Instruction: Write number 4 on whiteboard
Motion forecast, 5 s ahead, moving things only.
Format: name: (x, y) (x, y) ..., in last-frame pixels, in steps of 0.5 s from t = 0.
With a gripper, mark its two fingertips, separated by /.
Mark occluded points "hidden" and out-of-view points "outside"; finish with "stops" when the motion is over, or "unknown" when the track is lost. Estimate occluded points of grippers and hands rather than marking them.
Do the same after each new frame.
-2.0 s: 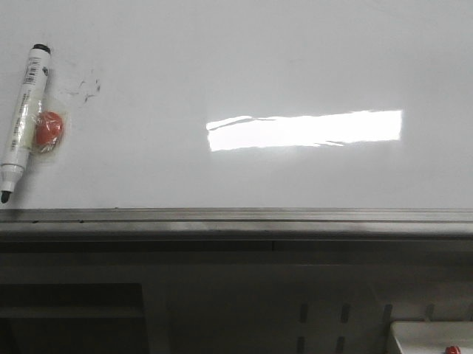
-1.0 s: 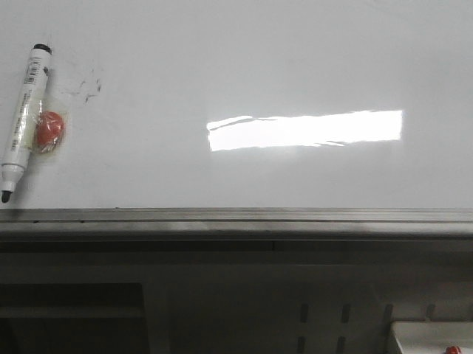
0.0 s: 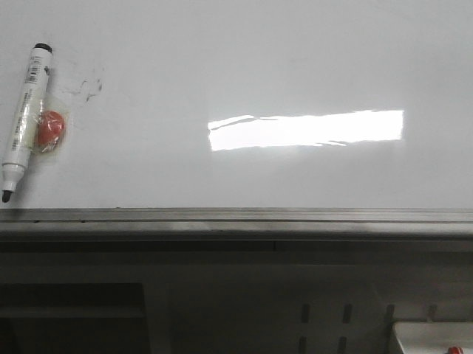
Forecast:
white marker with red magnet: (29, 124) (29, 124) (29, 124) (29, 124) (29, 124) (73, 93) (117, 62) (150, 58) (156, 62) (152, 60) (145, 6)
left gripper: outside outside outside outside (50, 141)/(26, 136) (79, 130)/(59, 115) (109, 120)/(92, 94) (132, 125)/(115, 88) (138, 131)/(123, 91) (137, 127)/(120, 88) (66, 103)/(32, 63)
right gripper: outside outside outside outside outside outside outside (305, 33)/(353, 43) (129, 53)/(220, 55) (150, 47)/(191, 50) (152, 0)/(181, 0)

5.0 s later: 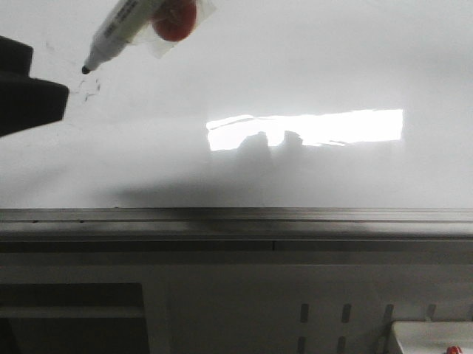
white marker with red magnet: (145, 6) (154, 4) (166, 42) (178, 31) (190, 19) (197, 18) (193, 111) (122, 66) (81, 65) (81, 54) (51, 81)
left gripper: (66, 103)/(32, 63) outside outside outside outside outside outside (49, 88)/(13, 32) (91, 135)/(65, 84) (89, 121)/(62, 86) (64, 128)/(26, 58)
right gripper: (152, 0)/(181, 0) (156, 0)/(176, 0) (165, 30)/(183, 32) (179, 19)/(195, 20) (192, 9)/(208, 9) (202, 5)/(218, 5) (193, 96)/(211, 97) (119, 47)/(148, 48) (72, 48)/(113, 46) (59, 39)/(124, 33) outside

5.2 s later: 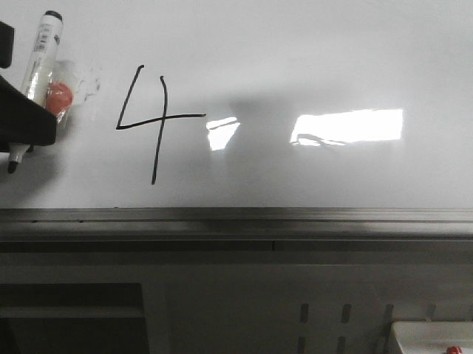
white marker with red magnet: (39, 91) (31, 115) (28, 126) stops
left gripper: (55, 131)/(12, 47) (49, 147)/(6, 57) (43, 125)/(2, 101) outside outside outside outside outside outside outside outside

